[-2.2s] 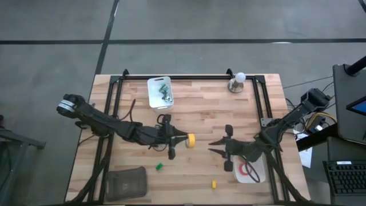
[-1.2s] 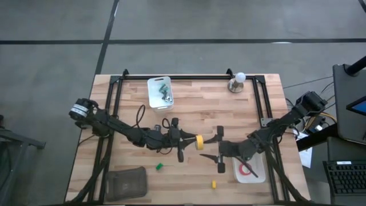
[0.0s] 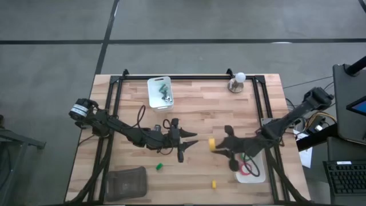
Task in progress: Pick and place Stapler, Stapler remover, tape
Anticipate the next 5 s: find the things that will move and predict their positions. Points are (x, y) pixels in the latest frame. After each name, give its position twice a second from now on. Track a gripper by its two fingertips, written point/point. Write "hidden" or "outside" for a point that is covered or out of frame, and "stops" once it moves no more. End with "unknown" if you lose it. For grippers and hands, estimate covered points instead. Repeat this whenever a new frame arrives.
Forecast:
yellow tape roll: (212, 144) (229, 156) (246, 167) stops
robot's left gripper: (196, 133)/(198, 139) (196, 133)/(198, 138) (196, 133)/(198, 138) (196, 133)/(198, 138) (196, 133)/(198, 138) (194, 134)/(195, 139) (190, 145)/(192, 150) (174, 155)/(176, 159) (162, 157)/(166, 163) (159, 160)/(163, 166) (159, 160)/(163, 167)
robot's right gripper: (211, 150)/(211, 149) (241, 167)/(241, 166) (249, 173)/(249, 172) (249, 174)/(249, 172) (247, 175)/(249, 170) (238, 164)/(239, 159) (226, 151)/(227, 146) (220, 142)/(221, 136) stops

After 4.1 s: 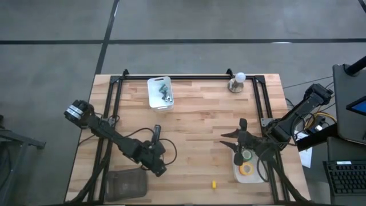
robot's left gripper: (161, 158)/(166, 164) (160, 160)/(164, 167) (160, 161)/(163, 168) (158, 160)/(161, 167) (160, 162)/(161, 165) (165, 164)/(165, 167) (149, 168)/(150, 171) (136, 173)/(137, 176) (132, 180)/(134, 183) (133, 181)/(135, 183) (134, 178)/(138, 183)

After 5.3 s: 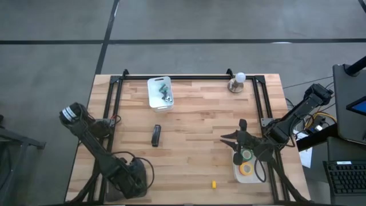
black stapler: (156, 136) hidden hidden hidden hidden hidden hidden hidden hidden (144, 161) (131, 175)
robot's left gripper: (134, 178)/(139, 184) (151, 163)/(154, 169) (157, 130)/(163, 134) (159, 130)/(165, 132) (159, 131)/(165, 133) (158, 128)/(164, 131) (158, 130)/(164, 133) (159, 132)/(164, 134) (160, 137)/(163, 141) (147, 161)/(147, 165) (128, 177)/(130, 181)

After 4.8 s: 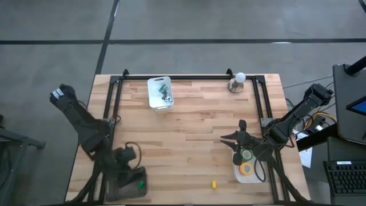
black stapler: (131, 174) (131, 176) (131, 178) (130, 180) stops
robot's left gripper: (132, 172)/(133, 176) (129, 178)/(131, 182) (128, 175)/(131, 181) (141, 168)/(144, 175) (176, 157)/(177, 167) (194, 157)/(193, 167) (210, 171)/(205, 179) (213, 177)/(208, 184) (195, 168)/(192, 173) (184, 165)/(183, 168) (179, 158)/(177, 162)
robot's right gripper: (220, 140)/(221, 137) (220, 140)/(221, 138) (220, 140)/(221, 138) (220, 140)/(221, 138) (220, 141)/(221, 139) (222, 152)/(222, 150) (222, 151)/(222, 150) (224, 153)/(224, 151) (223, 176)/(222, 175) (217, 184)/(216, 179) (217, 191)/(214, 183)

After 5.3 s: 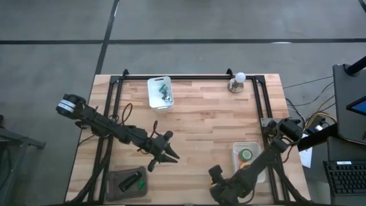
yellow staple remover: (214, 184) (213, 181) (213, 177) (206, 169) (197, 164) (193, 160) (192, 159) (177, 164) (159, 171) (141, 177) (139, 175)
robot's left gripper: (180, 157)/(178, 161) (180, 157)/(178, 161) (179, 158)/(178, 161) (180, 156)/(179, 159) (190, 152)/(188, 160) (195, 154)/(193, 163) (194, 155)/(193, 162) (194, 158)/(193, 162) (177, 163)/(177, 166) (140, 180)/(140, 183) (138, 176)/(139, 180)
robot's right gripper: (215, 191)/(212, 185) (214, 186)/(213, 182) (213, 181)/(213, 180) (206, 165)/(206, 165) (198, 160)/(198, 160) (194, 158)/(194, 158) (193, 156)/(193, 156) (193, 157)/(193, 155) (196, 165)/(195, 156) stops

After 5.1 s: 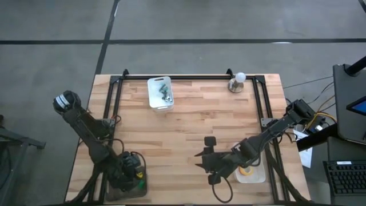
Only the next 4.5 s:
robot's left gripper: (138, 175)/(140, 179) (142, 170)/(142, 175) (166, 151)/(166, 151) (172, 125)/(172, 125) (155, 119)/(155, 119) (144, 117)/(144, 117) (139, 116)/(139, 116) (140, 118)/(140, 119) stops
robot's right gripper: (196, 163)/(195, 156) (195, 159)/(195, 154) (193, 153)/(193, 153) (199, 137)/(199, 137) (216, 127)/(216, 127) (225, 121)/(225, 121) (230, 125)/(230, 125) stops

